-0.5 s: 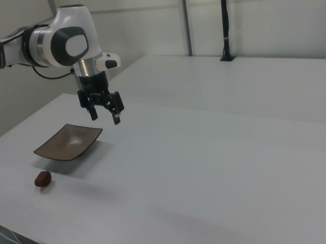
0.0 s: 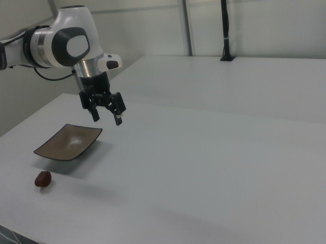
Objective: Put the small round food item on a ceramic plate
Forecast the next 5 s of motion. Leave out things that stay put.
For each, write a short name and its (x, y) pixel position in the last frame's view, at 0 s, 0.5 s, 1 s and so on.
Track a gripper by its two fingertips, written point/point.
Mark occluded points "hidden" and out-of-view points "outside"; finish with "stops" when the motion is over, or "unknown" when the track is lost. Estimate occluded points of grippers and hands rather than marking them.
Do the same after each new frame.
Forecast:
small round reddish-brown food item: (43, 179) (43, 179) (43, 179) (43, 179) (43, 179) (43, 177) (41, 174) (40, 170) (56, 156) (76, 140) (81, 137)
gripper: (119, 124)/(98, 121) (119, 126)/(98, 122) (113, 129)/(92, 126) (76, 134)/(54, 133) (56, 152)/(33, 151) (47, 173)/(24, 173) (49, 182)/(35, 183) (44, 178)/(40, 178) (42, 147)/(38, 147) (60, 139)/(48, 136) (65, 136)/(47, 131)

